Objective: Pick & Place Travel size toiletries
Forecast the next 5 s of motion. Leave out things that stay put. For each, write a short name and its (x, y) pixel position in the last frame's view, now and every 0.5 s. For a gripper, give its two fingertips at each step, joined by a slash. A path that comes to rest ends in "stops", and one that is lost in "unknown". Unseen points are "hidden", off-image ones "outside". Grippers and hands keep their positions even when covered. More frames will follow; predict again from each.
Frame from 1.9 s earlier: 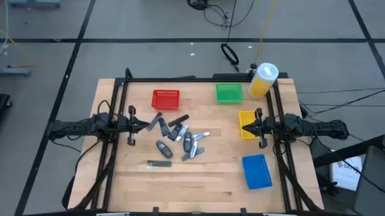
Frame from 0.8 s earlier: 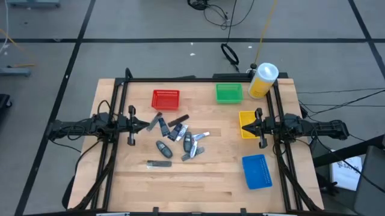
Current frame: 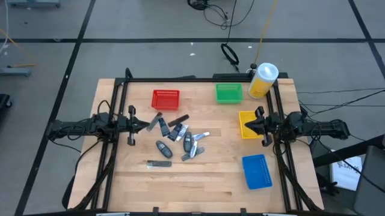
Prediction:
white toothpaste tube: (201, 136) (201, 136) (201, 136) (203, 127) (204, 119) (217, 97) (230, 89) hidden (227, 99) stops
robot's left gripper: (150, 124)/(150, 124) (150, 124)/(150, 124) (150, 124)/(150, 124) (150, 124)/(150, 124) (151, 124)/(151, 124) (150, 124)/(150, 124) (150, 124)/(150, 124) (150, 124)/(151, 124) (150, 124)/(151, 124) (150, 123)/(150, 123) (141, 110)/(141, 110)
robot's right gripper: (244, 126)/(244, 126) (229, 126)/(229, 126) (201, 123)/(201, 122) (200, 138)/(198, 130) (200, 137)/(200, 133) (226, 91)/(227, 89) (228, 93)/(229, 91) (226, 94)/(226, 92) (219, 86)/(222, 81) (200, 123)/(200, 118) (198, 134)/(198, 129)

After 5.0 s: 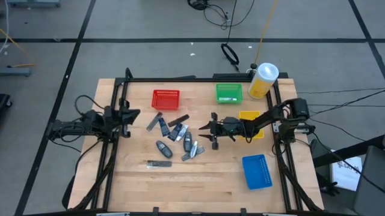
dark navy tube: (164, 127) (164, 127) (164, 127) hidden hidden hidden (172, 122) (173, 103) (172, 98) (171, 98) hidden
robot's left gripper: (141, 110)/(141, 110) (158, 110)/(158, 110) (150, 121)/(155, 124) (158, 124)/(167, 125) (162, 124)/(168, 124) (165, 126)/(168, 127) (170, 125)/(173, 126) (172, 102)/(175, 105) (168, 93)/(170, 97) (168, 97)/(169, 101) (168, 97)/(169, 101)

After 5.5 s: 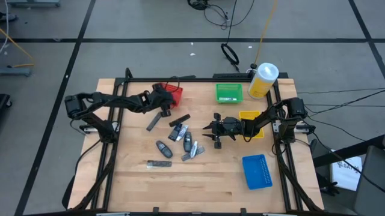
robot's left gripper: (169, 92)/(172, 100) (167, 89)/(172, 99) (167, 110)/(170, 116) (178, 99)/(179, 101) (181, 119)/(182, 120) (177, 126)/(178, 126) (174, 137)/(174, 138) (173, 140)/(173, 140) (173, 140)/(173, 141) (183, 144)/(183, 144) (190, 146)/(190, 146)
robot's right gripper: (202, 134)/(202, 129) (202, 134)/(202, 129) (202, 134)/(202, 129) (202, 134)/(202, 129) (202, 134)/(202, 129) (197, 152)/(194, 144) (195, 163)/(190, 155) (189, 159)/(186, 152) (189, 142)/(187, 133) (184, 143)/(187, 131) (189, 145)/(193, 134)

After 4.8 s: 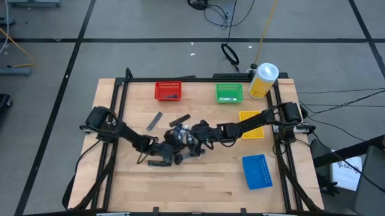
gray oval bottle: (189, 141) (190, 140) (204, 132) (217, 123) hidden hidden hidden hidden hidden (247, 124) (247, 124)
robot's left gripper: (187, 145)/(187, 145) (193, 145)/(193, 146) (192, 149)/(192, 150) (191, 150)/(191, 150) (191, 150)/(191, 150) (191, 150)/(191, 150) (191, 150)/(191, 151) (194, 150)/(196, 154) (187, 143)/(188, 151) (152, 139)/(155, 146) (144, 125)/(150, 129)
robot's right gripper: (186, 144)/(190, 133) (191, 145)/(196, 135) (194, 140)/(196, 133) (219, 127)/(224, 122) (253, 129)/(261, 127) (246, 126)/(254, 124) (243, 128)/(251, 124) (237, 118)/(244, 114) (215, 135)/(217, 124) (204, 153)/(205, 142) (204, 153)/(205, 142)

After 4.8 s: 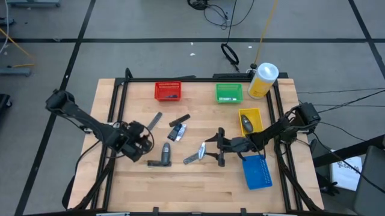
gray wrapped comb: (155, 121) (155, 121) (155, 121) (157, 120) (161, 122) (167, 126) (173, 129) (179, 132) (184, 135) (199, 139) (245, 161)
robot's left gripper: (144, 130)/(149, 134) (148, 123)/(156, 127) (150, 122)/(155, 126) (153, 125)/(154, 126) (159, 126)/(159, 126) (164, 124)/(164, 124) (172, 131)/(172, 131) (180, 136)/(180, 136) (180, 136)/(180, 136) (178, 125)/(180, 132) (176, 132)/(180, 136)
robot's right gripper: (204, 153)/(205, 142) (204, 153)/(205, 142) (204, 153)/(205, 142) (204, 153)/(205, 142) (204, 153)/(205, 142) (204, 151)/(204, 140) (195, 144)/(195, 132) (191, 139)/(189, 130) (190, 133)/(190, 131) (208, 139)/(208, 139) (255, 165)/(255, 165)

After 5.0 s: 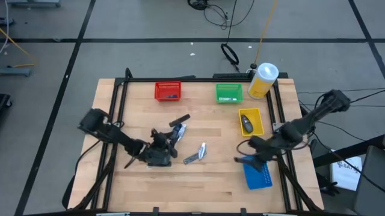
gray wrapped comb: (245, 161) hidden hidden hidden hidden (254, 171) (254, 171) hidden hidden hidden (251, 164)
blue plastic basket: (257, 172) (257, 172) (257, 171) (256, 170) (256, 170) (256, 170) (256, 170) (256, 170) (256, 169) (253, 163) (253, 163)
robot's left gripper: (176, 132)/(180, 136) (178, 134)/(182, 138) (178, 134)/(182, 138) (179, 135)/(182, 140) (179, 135)/(182, 140) (179, 136)/(183, 141) (163, 127)/(167, 132) (162, 123)/(167, 127) (164, 126)/(169, 130) stops
robot's right gripper: (255, 165)/(255, 165) (269, 175)/(270, 175) (262, 170)/(263, 170) (259, 171)/(265, 170) (253, 177)/(260, 175) (242, 165)/(247, 162) (218, 158)/(217, 149) (256, 186)/(257, 184) (257, 178)/(257, 178) (252, 170)/(252, 170) (226, 147)/(226, 146)

